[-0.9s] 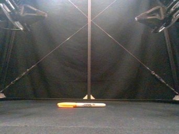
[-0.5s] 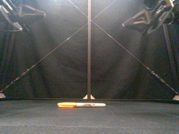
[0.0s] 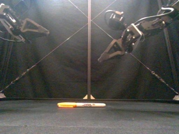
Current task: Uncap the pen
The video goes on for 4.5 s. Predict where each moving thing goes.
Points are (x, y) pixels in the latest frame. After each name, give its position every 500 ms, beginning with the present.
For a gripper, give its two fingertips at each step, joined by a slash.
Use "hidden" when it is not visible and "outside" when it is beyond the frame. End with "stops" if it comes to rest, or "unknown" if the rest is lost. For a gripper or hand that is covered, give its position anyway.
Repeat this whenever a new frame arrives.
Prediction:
orange pen cap: (67, 105) (67, 105) (67, 105) (66, 101) (62, 77) (59, 60) (58, 57) (59, 55) (58, 52) (58, 51)
white marker pen body: (86, 105) (86, 105) (86, 105) (85, 101) (80, 79) (76, 64) (74, 60) (75, 56) (82, 54) (92, 51)
left gripper: (49, 32)/(48, 34) (46, 37)/(48, 42) (43, 41)/(48, 50) (43, 43)/(49, 54) (50, 43)/(53, 55) (57, 50)/(58, 60) (60, 55)/(60, 61) (61, 54)/(61, 57) (60, 51)/(60, 54) (60, 50)/(59, 54)
right gripper: (98, 60)/(99, 62) (98, 80)/(98, 79) (97, 99)/(97, 97) (96, 104)/(95, 101) (88, 81)/(89, 79) (83, 66)/(84, 64) (81, 62)/(82, 61) (83, 57)/(84, 56) (89, 55)/(91, 54) (101, 52)/(102, 51)

